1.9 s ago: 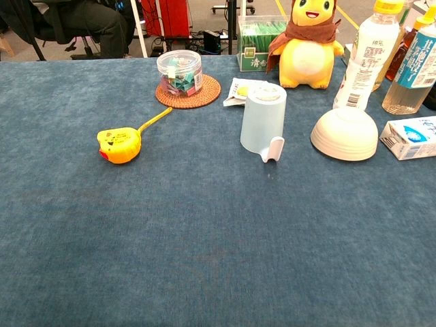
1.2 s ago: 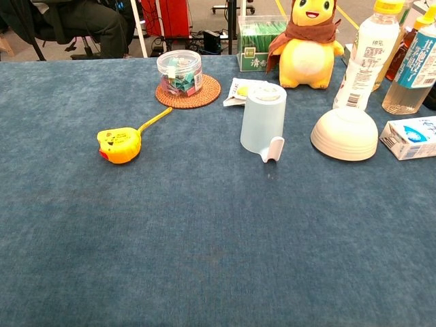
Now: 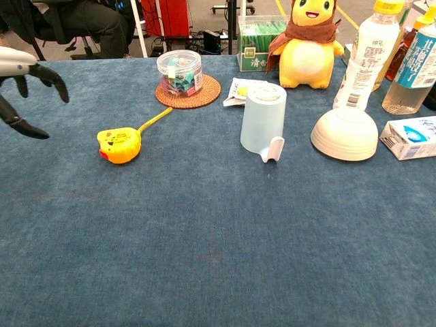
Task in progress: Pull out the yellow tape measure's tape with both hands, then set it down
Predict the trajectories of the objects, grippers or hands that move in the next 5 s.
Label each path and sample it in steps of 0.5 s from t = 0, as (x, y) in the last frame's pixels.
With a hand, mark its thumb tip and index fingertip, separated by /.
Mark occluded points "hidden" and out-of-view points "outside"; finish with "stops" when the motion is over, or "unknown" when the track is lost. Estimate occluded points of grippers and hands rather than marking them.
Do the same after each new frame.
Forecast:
yellow tape measure: (120, 144) (120, 144) (120, 144) (114, 152) (115, 156) (116, 157) (116, 157) (116, 157) (123, 155) stops
left robot hand: (48, 136)/(67, 101) (98, 146)/(115, 113) (104, 162)/(118, 130) (85, 179)/(100, 143) (79, 192)/(102, 154) (78, 164)/(121, 120) (71, 159)/(122, 109) (92, 168)/(140, 119) (123, 167)/(168, 116) (115, 167)/(160, 117) (112, 170)/(150, 126)

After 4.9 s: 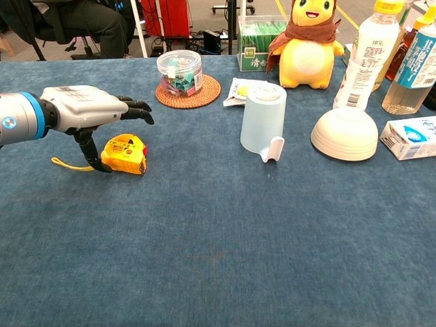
yellow tape measure: (125, 154) (124, 155) (127, 152) (127, 133) (141, 107) (175, 92) (199, 85) (214, 85) (227, 86) (241, 87) (253, 88)
left robot hand: (111, 170)/(152, 123) (114, 171)/(142, 135) (120, 169)/(141, 138) (119, 150)/(143, 119) (131, 125)/(161, 92) (164, 110)/(195, 76) (188, 104)/(217, 68) (203, 104)/(230, 67) (217, 105)/(241, 67) (231, 107)/(251, 67) (246, 108)/(262, 67)
right robot hand: outside outside outside outside outside outside (395, 114)/(381, 48) (365, 118)/(364, 42) (329, 119)/(342, 35) (301, 108)/(321, 28) (283, 104)/(308, 28)

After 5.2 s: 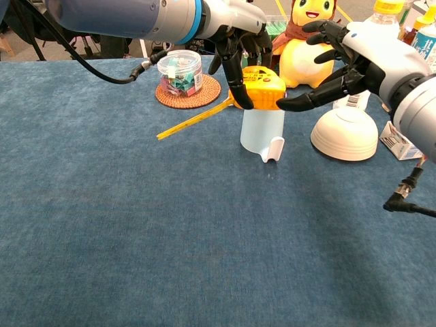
yellow tape measure: (258, 88) (268, 89) (263, 91) (257, 92) (249, 92) (246, 93) (244, 89) (244, 89) (239, 86) (224, 82) (197, 79)
left robot hand: (251, 108)/(266, 67) (262, 110)/(275, 68) (258, 111)/(269, 70) (252, 112)/(263, 71) (245, 111)/(256, 72) (241, 111)/(252, 72) (239, 108)/(249, 69) (239, 107)/(249, 69) (235, 104)/(245, 67) (219, 100)/(230, 63) (192, 97)/(205, 61)
right robot hand: (278, 104)/(304, 29) (276, 102)/(302, 30) (275, 102)/(301, 33) (277, 101)/(300, 38) (284, 91)/(298, 45) (297, 81)/(296, 59) (301, 80)/(298, 73) (307, 78)/(302, 74) (311, 78)/(307, 74) (321, 74)/(316, 70) (335, 70)/(330, 65)

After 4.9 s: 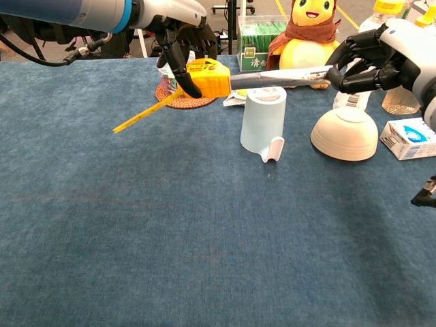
yellow tape measure: (204, 78) (170, 82) (143, 85) (121, 83) (104, 78) (130, 74) (162, 72) (199, 73) (206, 67) (163, 74) (113, 97)
left robot hand: (200, 96)/(212, 60) (164, 99)/(181, 65) (137, 101)/(154, 68) (115, 99)/(133, 67) (98, 94)/(116, 63) (124, 91)/(141, 57) (157, 89)/(173, 54) (194, 90)/(207, 53) (200, 85)/(213, 47) (157, 92)/(171, 53) (107, 115)/(122, 78)
right robot hand: (332, 71)/(327, 66) (349, 67)/(344, 60) (367, 63)/(361, 57) (380, 60)/(374, 55) (390, 58)/(383, 53) (376, 55)/(369, 51) (352, 55)/(345, 50) (316, 61)/(308, 51) (313, 61)/(308, 28) (345, 61)/(339, 21) (374, 66)/(364, 29)

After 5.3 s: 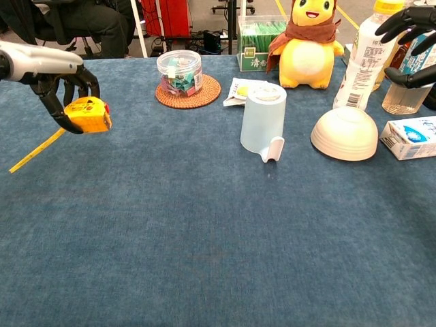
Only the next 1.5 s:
yellow tape measure: (87, 115) (79, 138) (81, 150) (82, 150)
left robot hand: (82, 132)/(96, 97) (66, 143)/(88, 110) outside outside
right robot hand: (386, 70)/(376, 34) (397, 68)/(387, 31) (421, 72)/(410, 39) outside

